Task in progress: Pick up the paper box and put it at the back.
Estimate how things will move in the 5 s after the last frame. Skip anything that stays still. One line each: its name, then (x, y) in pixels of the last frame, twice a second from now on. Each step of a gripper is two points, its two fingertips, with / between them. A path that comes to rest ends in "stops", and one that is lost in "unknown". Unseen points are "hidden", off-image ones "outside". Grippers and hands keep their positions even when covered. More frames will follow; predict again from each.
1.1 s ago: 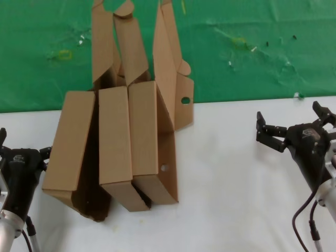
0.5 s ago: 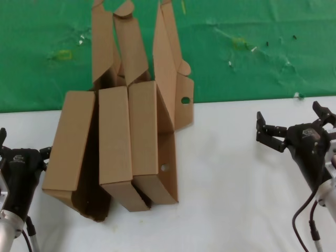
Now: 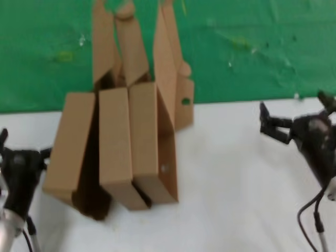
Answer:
brown cardboard box: (161, 115) (161, 115) (161, 115) (161, 115) (161, 115) (161, 115) (162, 116) (177, 110) (227, 76) (262, 44) (262, 41)
robot's left gripper: (7, 132)/(66, 131) (12, 130)/(63, 128) (22, 126)/(56, 126) (34, 124)/(46, 123) (38, 123)/(42, 123) stops
robot's right gripper: (267, 105)/(324, 94) (254, 111)/(311, 79) (222, 191)/(255, 136) (178, 216)/(201, 158) (163, 214)/(180, 163) (158, 204)/(168, 174) (163, 197)/(167, 184) (168, 189)/(169, 184) (241, 133)/(242, 129) (268, 102)/(268, 98) (271, 91)/(271, 87)

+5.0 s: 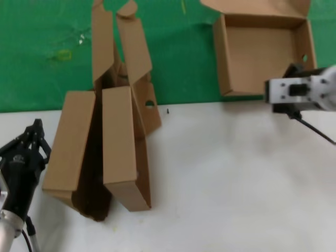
brown cardboard box: (262, 41) (234, 42) (226, 47) (224, 49) stops
robot's left gripper: (38, 123)/(42, 123) (38, 123)/(42, 123) (38, 123)/(42, 123) (38, 123)/(42, 123) (38, 123)/(42, 123) (37, 123)/(43, 123) (33, 124)/(47, 124) (19, 127)/(58, 126) (11, 130)/(64, 129) (7, 132)/(66, 131) (7, 132)/(67, 131)
robot's right gripper: (271, 91)/(271, 87) (243, 89)/(243, 85) (236, 88)/(235, 84) (233, 72)/(235, 60) outside outside (260, 23)/outside (261, 46)/(320, 24) (263, 72)/(320, 56) (267, 100)/(323, 90) (269, 114)/(324, 105)

